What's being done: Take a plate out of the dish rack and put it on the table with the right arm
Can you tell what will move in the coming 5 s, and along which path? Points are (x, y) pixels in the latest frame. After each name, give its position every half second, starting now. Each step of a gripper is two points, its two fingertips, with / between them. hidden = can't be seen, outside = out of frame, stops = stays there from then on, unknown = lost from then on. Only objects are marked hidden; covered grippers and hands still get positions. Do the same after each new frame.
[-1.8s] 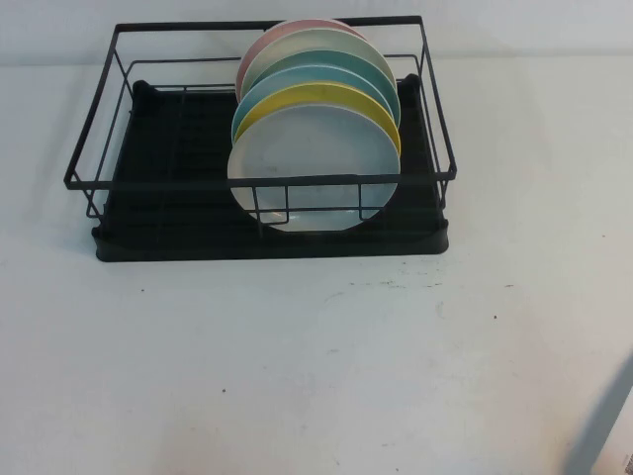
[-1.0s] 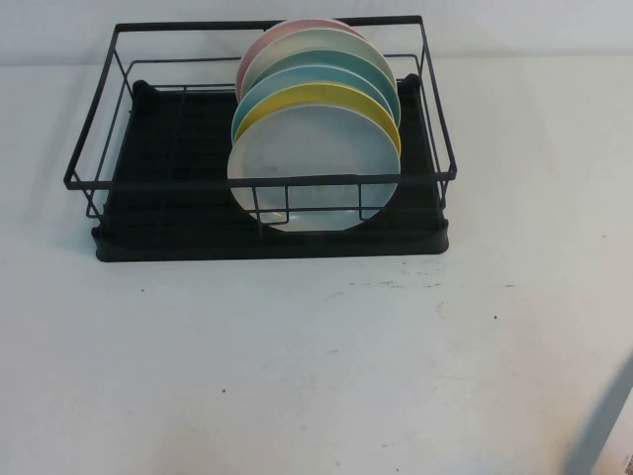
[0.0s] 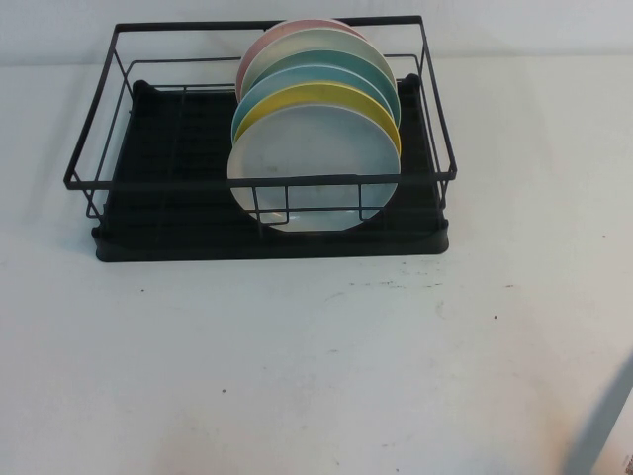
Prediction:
robot's right gripper: outside outside outside (628, 318)/(628, 318) (512, 288)/(512, 288) (357, 178)/(368, 157) (340, 156)/(357, 126) (321, 116)/(338, 87) (328, 126)/(341, 96) (325, 120)/(336, 93) (315, 99)/(327, 74)

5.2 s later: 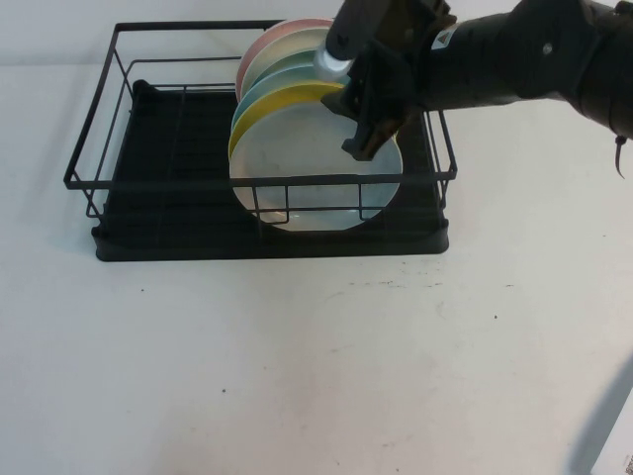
grey plate: (315, 168) (315, 168) (315, 168) (315, 168) (313, 168) (309, 136) (305, 32) (347, 134) (353, 319) (311, 303) (305, 311)
robot's right gripper: (330, 104)/(346, 75) (339, 131)/(352, 100) (338, 130)/(350, 98) (334, 132)/(345, 102) (338, 129)/(341, 120) (338, 89)/(341, 80) outside (422, 95)/(431, 91) (406, 297)/(415, 296) (367, 297)/(376, 299) (364, 309)/(372, 312)

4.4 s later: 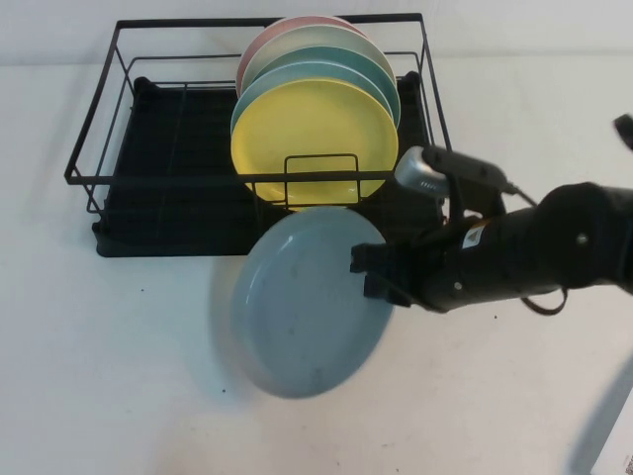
grey plate: (313, 302) (306, 309) (300, 317) (295, 323) stops
robot's right gripper: (370, 285)/(378, 287) (364, 307)/(372, 310) (361, 309)/(372, 312) (361, 314)/(384, 318) (371, 289)/(397, 288) (493, 319)/(493, 319) (564, 383)/(565, 382) outside outside outside outside

